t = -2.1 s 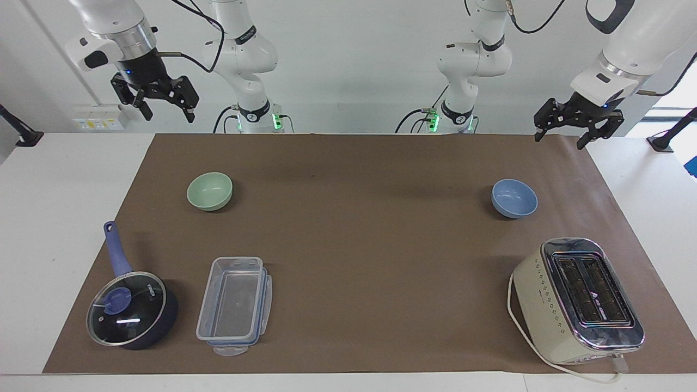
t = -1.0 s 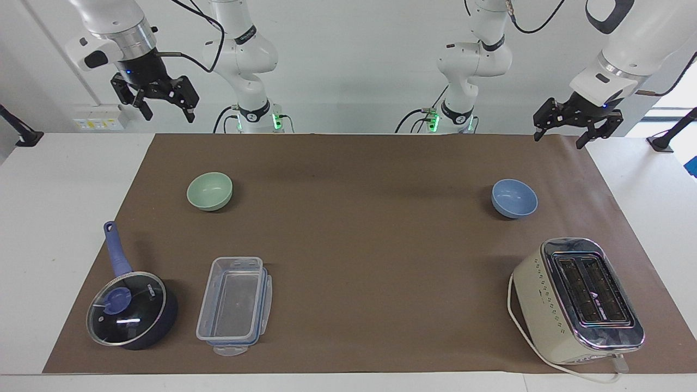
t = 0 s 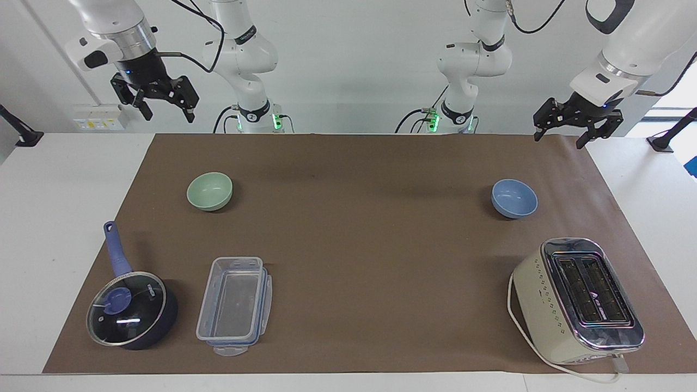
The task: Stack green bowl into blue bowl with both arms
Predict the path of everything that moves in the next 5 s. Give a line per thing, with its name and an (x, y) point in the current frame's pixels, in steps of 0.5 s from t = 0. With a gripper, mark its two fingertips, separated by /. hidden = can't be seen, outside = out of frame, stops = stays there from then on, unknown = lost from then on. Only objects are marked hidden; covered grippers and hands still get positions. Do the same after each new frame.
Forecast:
robot's left gripper: (539, 139)/(578, 145) (540, 139)/(579, 145) (540, 139)/(579, 145) (540, 139)/(579, 145) (542, 140)/(581, 146) (548, 146)/(584, 151) (545, 166)/(577, 172) (528, 181)/(557, 186) (525, 198)/(549, 200) (525, 200)/(541, 202) (532, 202)/(533, 202)

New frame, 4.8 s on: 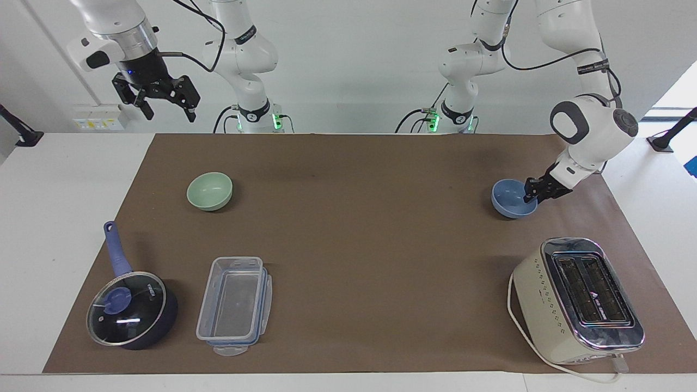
blue bowl: (514, 198) (514, 198) (507, 197) (431, 193) (381, 192) (367, 193) (363, 192) stops
robot's left gripper: (529, 202)/(534, 202) (533, 202)/(534, 202) (516, 199)/(517, 199) (447, 198)/(449, 198) (397, 195)/(398, 195) (385, 197)/(386, 197) (372, 194)/(385, 195) (375, 194)/(403, 198) (445, 176)/(477, 183) (501, 167)/(538, 172) (529, 160)/(568, 166)
robot's right gripper: (152, 117)/(192, 119) (152, 117)/(191, 119) (152, 117)/(191, 119) (152, 117)/(191, 119) (152, 117)/(191, 119) (152, 117)/(191, 119) (152, 117)/(191, 119) (152, 117)/(191, 119) (152, 117)/(191, 119) (152, 117)/(192, 119) (160, 149)/(198, 148)

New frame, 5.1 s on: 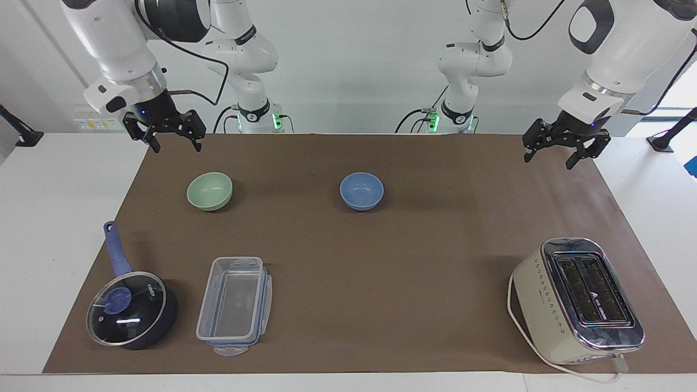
green bowl: (209, 192) (209, 192) (209, 192) (209, 192) (209, 192) (210, 185) (216, 167) (259, 166) (304, 169) (345, 170) (361, 174)
robot's left gripper: (529, 158)/(568, 164) (536, 147)/(575, 152) stops
robot's right gripper: (160, 159)/(197, 157) (163, 182)/(195, 177) (173, 190)/(202, 184) (177, 191)/(205, 186) (188, 192)/(196, 191) (184, 186)/(186, 186) (190, 170)/(191, 170) (244, 168)/(246, 168) (316, 171)/(317, 171) (336, 170)/(338, 170) (337, 175)/(338, 175)

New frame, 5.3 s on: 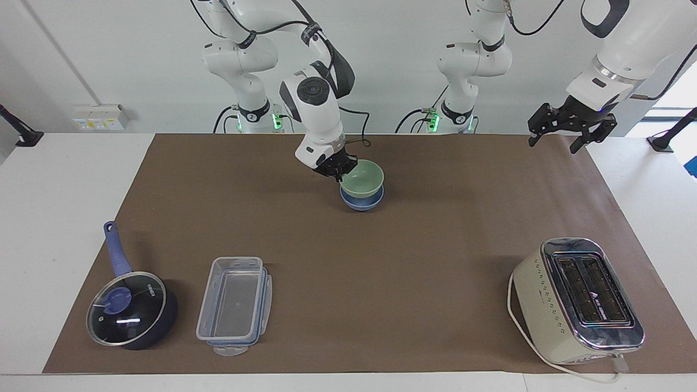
robot's right gripper: (339, 180)/(340, 179) (342, 180)/(343, 180) (343, 186)/(344, 185) (342, 186)/(343, 186) (341, 187)/(342, 186) (340, 187)/(343, 187) (330, 191)/(351, 187) (284, 185)/(317, 183) (262, 157)/(298, 158) (204, 135)/(241, 140) (142, 118)/(175, 126)

